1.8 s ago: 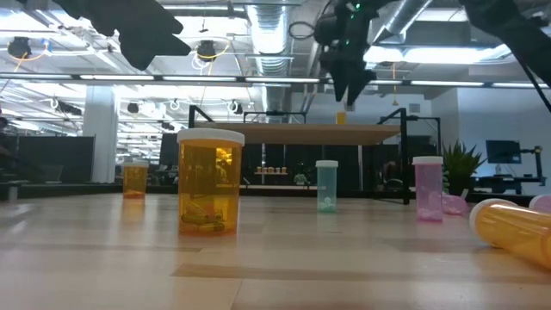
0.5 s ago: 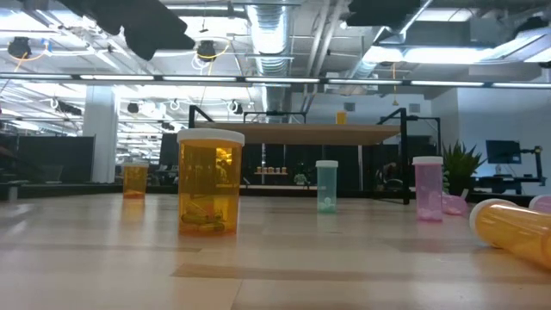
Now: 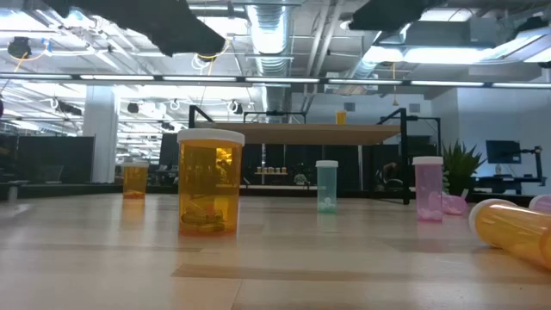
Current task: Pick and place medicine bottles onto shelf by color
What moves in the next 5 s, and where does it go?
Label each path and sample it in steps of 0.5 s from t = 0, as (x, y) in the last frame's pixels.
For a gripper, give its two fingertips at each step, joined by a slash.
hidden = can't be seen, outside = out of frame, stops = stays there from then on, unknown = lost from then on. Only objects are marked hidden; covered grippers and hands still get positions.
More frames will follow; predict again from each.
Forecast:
robot's left gripper: (222, 50)/(224, 45) (224, 56)/(228, 49) (219, 66)/(224, 56) (221, 78)/(223, 68) (239, 79)/(239, 67) (261, 38)/(258, 22) (266, 37)/(265, 22) (264, 41)/(264, 28) stops
robot's right gripper: (354, 17)/(350, 28) (361, 37)/(353, 54) (344, 52)/(334, 79) (360, 22)/(340, 59) (394, 40)/(376, 76) outside outside outside outside outside outside

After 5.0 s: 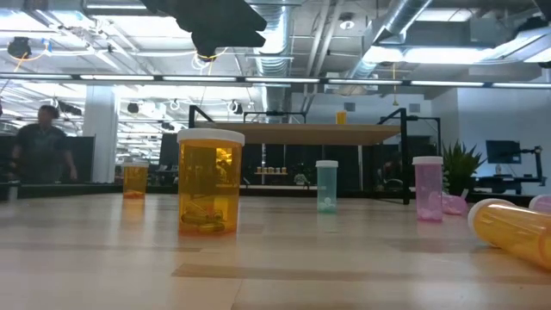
orange pill bottle: hidden hidden (515, 79) (433, 72) (394, 68) (365, 65) (343, 65) (344, 80) (345, 94) (346, 106) (345, 110)
robot's right gripper: outside outside (541, 39)/(517, 61) (446, 51)/(438, 65) (385, 20)/(383, 32) (360, 35)/(362, 42) (345, 59)/(348, 65) (349, 86)/(353, 90) (344, 93)/(349, 98) (345, 92)/(350, 97) (348, 102)/(353, 107)

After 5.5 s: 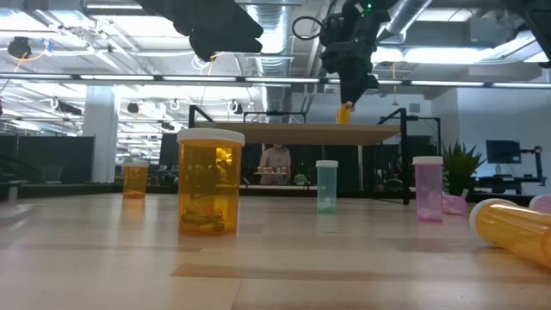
robot's right gripper: (343, 103)/(348, 107) (344, 103)/(350, 108) (345, 103)/(350, 108) (344, 103)/(350, 108) (342, 103)/(348, 108) (350, 123)/(356, 127) (353, 123)/(359, 127) (362, 120)/(370, 126) (373, 64)/(379, 75) (430, 16)/(425, 38) (485, 43)/(458, 74)

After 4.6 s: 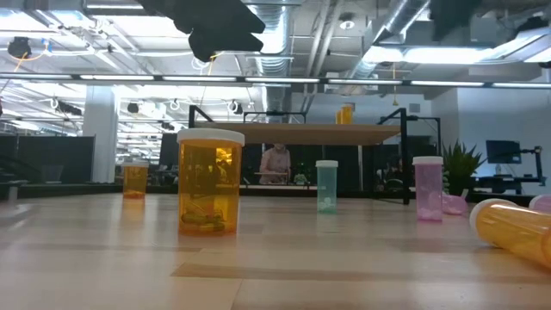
pink pill bottle: (429, 189) (429, 189) (429, 189) (429, 189) (429, 189) (429, 189) (429, 189) (429, 189) (429, 189) (420, 193) (406, 201)
robot's left gripper: (261, 46)/(262, 31) (262, 46)/(262, 31) (265, 39)/(265, 22) (288, 36)/(288, 10) (323, 86)/(318, 61) outside outside outside stops
robot's right gripper: (443, 20)/(436, 43) (485, 57)/(456, 87) (462, 127)/(436, 139) (442, 67)/(420, 87) (467, 50)/(438, 71) (504, 128)/(460, 142) outside/(497, 102) (536, 181)/(474, 181) outside/(456, 195) (546, 214)/(456, 203) outside/(450, 232)

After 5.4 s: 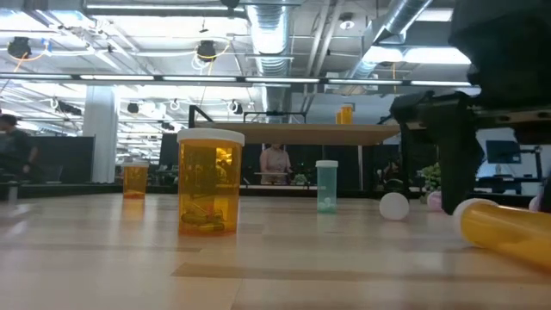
orange pill bottle: (509, 233) (510, 233) (513, 233) (505, 233) (504, 233) (509, 233) (508, 233) (507, 233) (496, 233) (486, 233) (480, 232)
robot's right gripper: (541, 220)/(447, 206) (516, 87)/(442, 107) outside/(503, 113) outside/(540, 186) outside/(532, 197) (549, 154)/(523, 183) outside/(547, 123) outside/(533, 165) (510, 166)/(521, 188) outside outside

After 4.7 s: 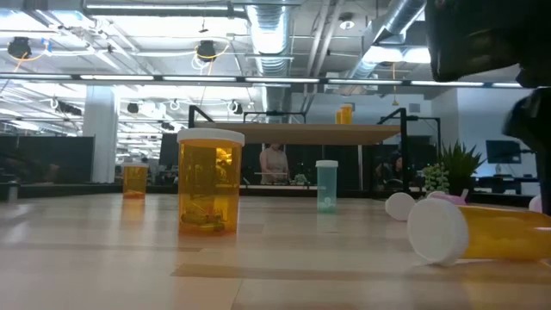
orange pill bottle: (481, 232) (480, 232) (476, 231) (469, 231) (473, 232) (475, 234) (474, 232) (434, 153) (392, 64) (365, 3) hidden
robot's right gripper: outside outside outside/(483, 211) outside/(474, 210) outside/(488, 239) (549, 273)/(493, 255) (540, 262)/(496, 250) (505, 230)/(470, 224) (412, 70)/(402, 85) outside outside

